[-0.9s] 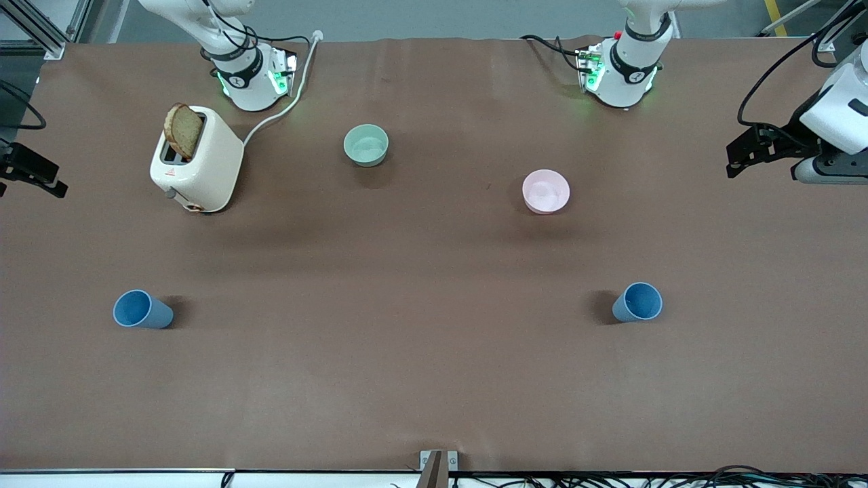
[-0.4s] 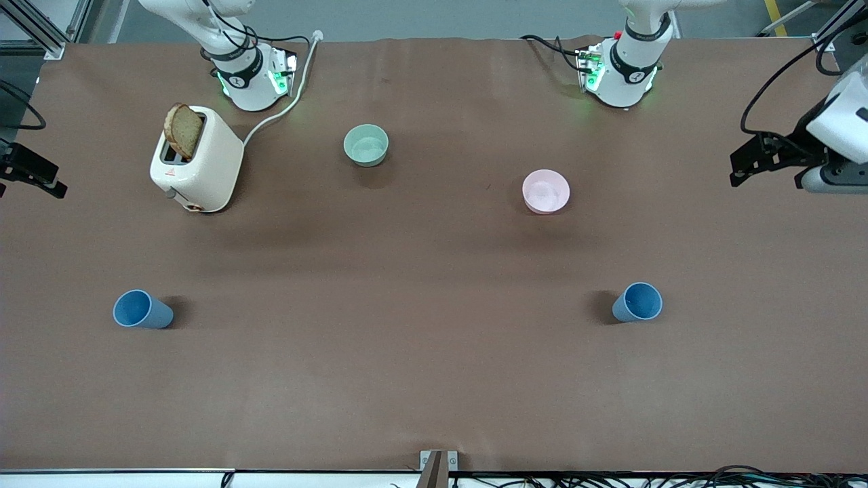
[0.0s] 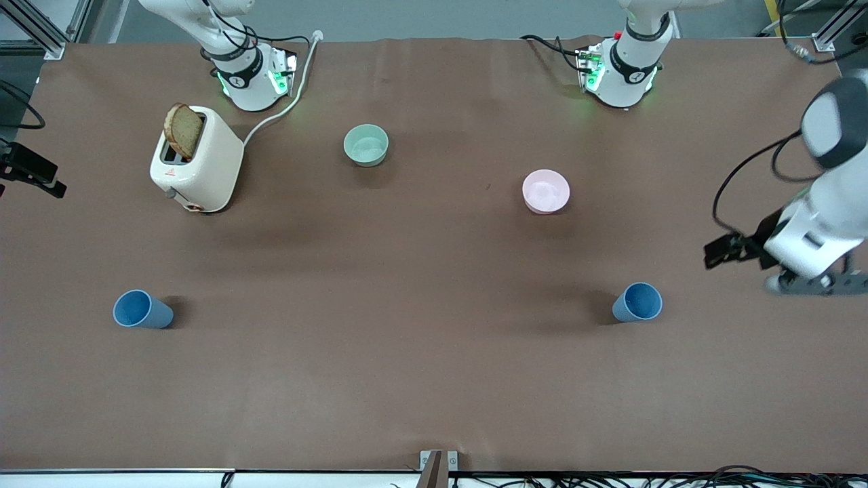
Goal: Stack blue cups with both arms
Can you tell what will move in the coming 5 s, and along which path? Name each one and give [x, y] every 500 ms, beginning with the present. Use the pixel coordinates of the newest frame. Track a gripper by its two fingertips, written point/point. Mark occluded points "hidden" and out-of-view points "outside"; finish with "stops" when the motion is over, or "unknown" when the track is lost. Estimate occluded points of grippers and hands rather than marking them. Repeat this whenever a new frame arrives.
blue cup: [142, 310] [142, 310] [142, 310] [142, 310] [142, 310] [146, 310] [146, 308] [201, 288] [287, 264] [384, 242] [429, 243]
blue cup: [637, 302] [637, 302] [634, 298] [607, 298] [520, 278] [454, 260] [443, 258] stops
robot's left gripper: [709, 264]/[760, 264] [657, 298]/[697, 296] [645, 295]/[662, 295] [636, 299]/[638, 299] [521, 272]/[523, 272] [458, 249]/[460, 249] [445, 262]/[467, 257] [520, 282]/[564, 270] [641, 264]/[694, 254] [732, 213]/[794, 207] [757, 187]/[819, 183]
robot's right gripper: [4, 193]/[62, 193] [10, 237]/[65, 240] [41, 287]/[87, 292] [73, 306]/[111, 307] [91, 311]/[126, 310] [117, 308]/[135, 308] [128, 310]/[130, 310] [161, 284]/[163, 284] [275, 260]/[277, 261] [365, 237]/[368, 238] [411, 237]/[413, 237]

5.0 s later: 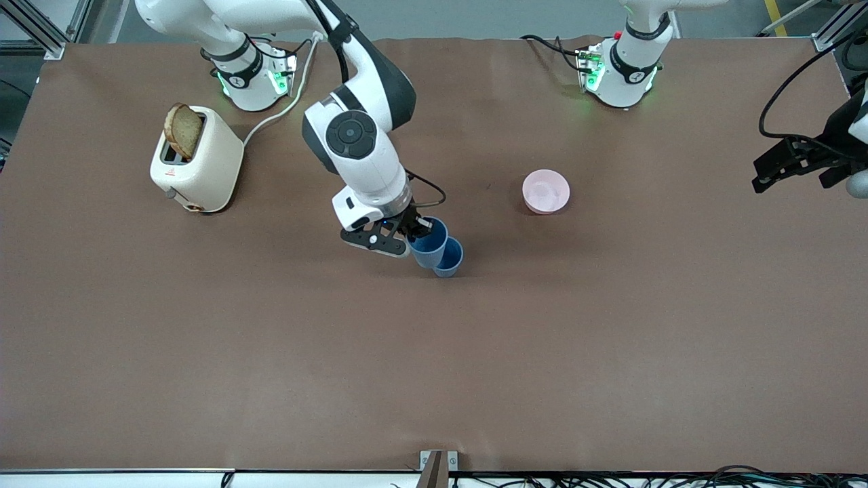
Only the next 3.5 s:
blue cup: [429, 243] [445, 234] [446, 238] [444, 249] stops
robot's left gripper: [757, 187]/[819, 183] [725, 170]/[783, 169] [716, 168]/[775, 168] [718, 166]/[776, 166] [718, 166]/[776, 166] [718, 166]/[776, 167] [718, 168]/[777, 168] [729, 169]/[790, 169]
robot's right gripper: [411, 237]/[413, 237] [426, 229]/[428, 229] [429, 232]/[431, 232] [428, 235]/[431, 236] [413, 234]/[443, 241] [308, 250]/[348, 258] [186, 243]/[230, 250] [94, 208]/[142, 215]

